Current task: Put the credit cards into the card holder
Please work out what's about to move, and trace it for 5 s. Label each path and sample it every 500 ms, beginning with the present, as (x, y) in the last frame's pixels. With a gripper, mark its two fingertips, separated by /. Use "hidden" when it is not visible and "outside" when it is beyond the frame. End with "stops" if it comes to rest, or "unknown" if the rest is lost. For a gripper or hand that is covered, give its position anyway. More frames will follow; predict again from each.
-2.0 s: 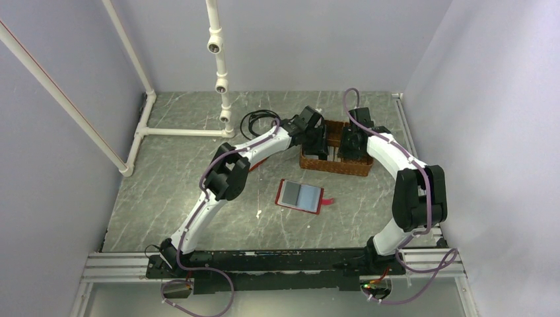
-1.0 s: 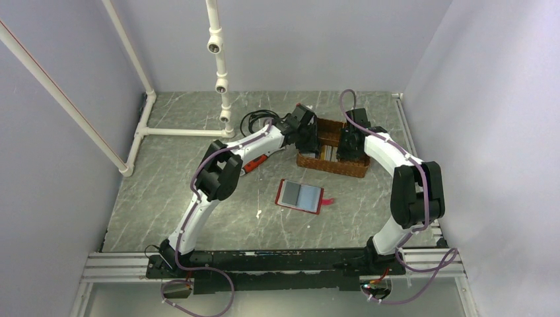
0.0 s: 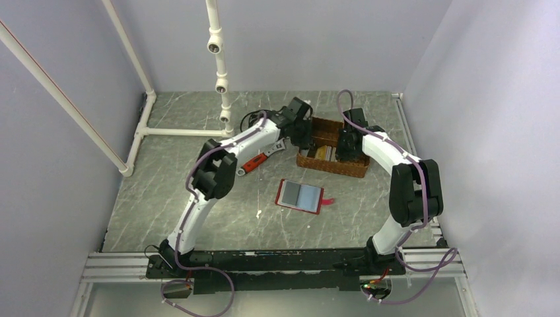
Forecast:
black credit card: (310, 150) (297, 129) (296, 138) (296, 141) (302, 165) (305, 201) (305, 204) (305, 203) (303, 200) (303, 196) (303, 194)
robot's left gripper: (312, 146)/(312, 146) (295, 124)/(295, 124) (294, 133)/(294, 133) (293, 136)/(293, 136) (275, 159)/(284, 155) (279, 190)/(291, 189) (279, 190)/(285, 189) stops
robot's right gripper: (338, 157)/(340, 158) (313, 140)/(328, 142) (299, 149)/(300, 149) (298, 147)/(298, 148) (306, 175)/(306, 175) (308, 205)/(308, 205) (309, 206)/(309, 206) (309, 206)/(309, 206) (306, 203)/(306, 203) (306, 199)/(306, 199) (306, 196)/(306, 196)

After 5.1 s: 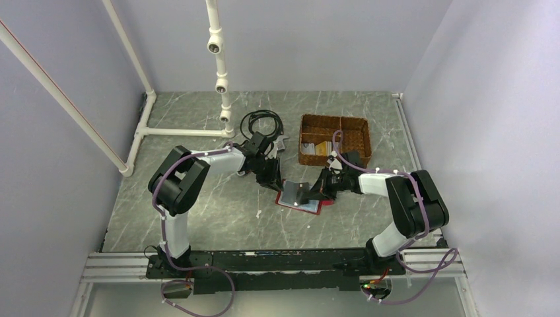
black credit card: (303, 194) (301, 193) (299, 191) (293, 191) stops
robot's left gripper: (279, 190)/(282, 190) (280, 190)/(283, 190) (282, 192)/(284, 192) (280, 193)/(283, 192) (280, 193)/(283, 193) (262, 190)/(277, 191) (311, 133)/(323, 134) (317, 145)/(329, 146) (317, 146)/(331, 146) (319, 149)/(327, 149) (313, 147)/(321, 147)
robot's right gripper: (306, 196)/(306, 196) (302, 196)/(302, 196) (301, 190)/(306, 191) (294, 188)/(300, 188) (290, 189)/(297, 190) (301, 169)/(316, 169) (332, 146)/(341, 149) (335, 146)/(344, 149) (342, 148)/(349, 151) (341, 151)/(343, 152) (338, 151)/(338, 151)

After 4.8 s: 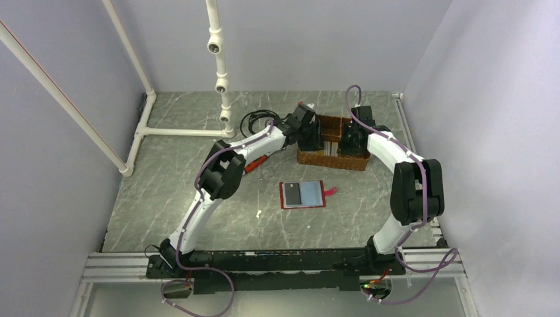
robot's left gripper: (315, 147)/(322, 147) (313, 146)/(318, 146) (305, 143)/(309, 143) (309, 138)/(309, 138) (308, 115)/(308, 115) (298, 133)/(301, 133) (277, 133)/(286, 133) (276, 142)/(285, 141) stops
robot's right gripper: (339, 151)/(340, 152) (337, 151)/(338, 151) (336, 150)/(337, 151) (337, 150)/(337, 150) (337, 149)/(338, 150) (328, 137)/(340, 139) (310, 138)/(317, 139) (309, 139)/(314, 140) (309, 140)/(314, 141) (308, 137)/(314, 138) (304, 140)/(307, 140)

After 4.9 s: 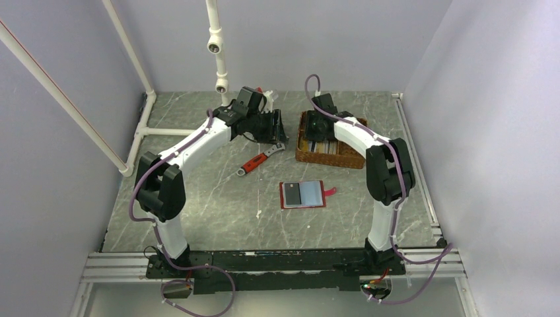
gold credit card: (305, 143) (309, 140) (304, 143) (299, 152) (294, 188) (294, 193) (297, 193) stops
robot's left gripper: (278, 142)/(288, 142) (277, 143)/(290, 139) (291, 148)/(295, 142) (295, 150)/(295, 150) (292, 188)/(292, 188) (293, 194)/(293, 194) (296, 193)/(296, 193) (296, 194)/(296, 194) (296, 195)/(296, 195) (298, 195)/(298, 195) (299, 192)/(299, 192)
robot's right gripper: (304, 138)/(309, 139) (320, 130)/(320, 130) (306, 139)/(306, 139) (305, 143)/(308, 145) (310, 189)/(310, 189) (317, 191)/(317, 191) stops

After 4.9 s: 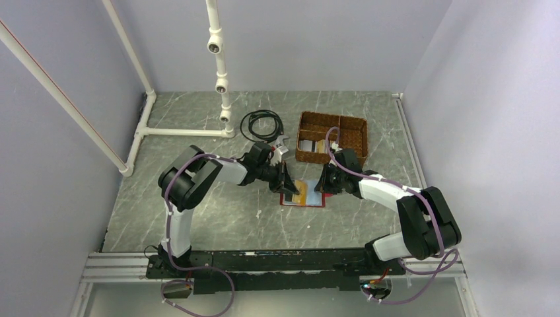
robot's left gripper: (299, 193)/(299, 193) (299, 190)/(299, 190) (298, 191)/(298, 191) (297, 190)/(297, 190) (299, 191)/(299, 191) (302, 191)/(302, 191) (302, 192)/(302, 192) (305, 191)/(305, 191) (301, 190)/(309, 188) (303, 191)/(311, 189) (307, 192)/(316, 190)

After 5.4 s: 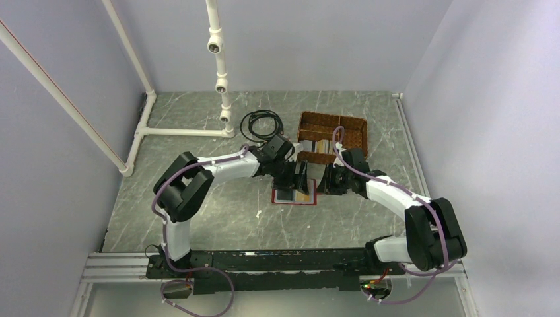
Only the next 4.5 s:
gold credit card: (304, 191) (304, 191) (304, 191) (304, 190) (304, 187) (292, 189) (283, 190) stops
robot's left gripper: (291, 192)/(308, 193) (299, 192)/(299, 192) (295, 197)/(295, 197) (296, 196)/(296, 196) (295, 196)/(299, 196) (269, 188)/(278, 189) (274, 173)/(284, 172) (289, 160)/(298, 160) (289, 150)/(297, 149) (287, 151)/(294, 150)
robot's right gripper: (317, 190)/(320, 191) (311, 189)/(315, 190) (308, 192)/(313, 193) (307, 193)/(310, 194) (302, 192)/(308, 193) (283, 189)/(290, 189) (305, 142)/(320, 144) (316, 143)/(326, 144) stops

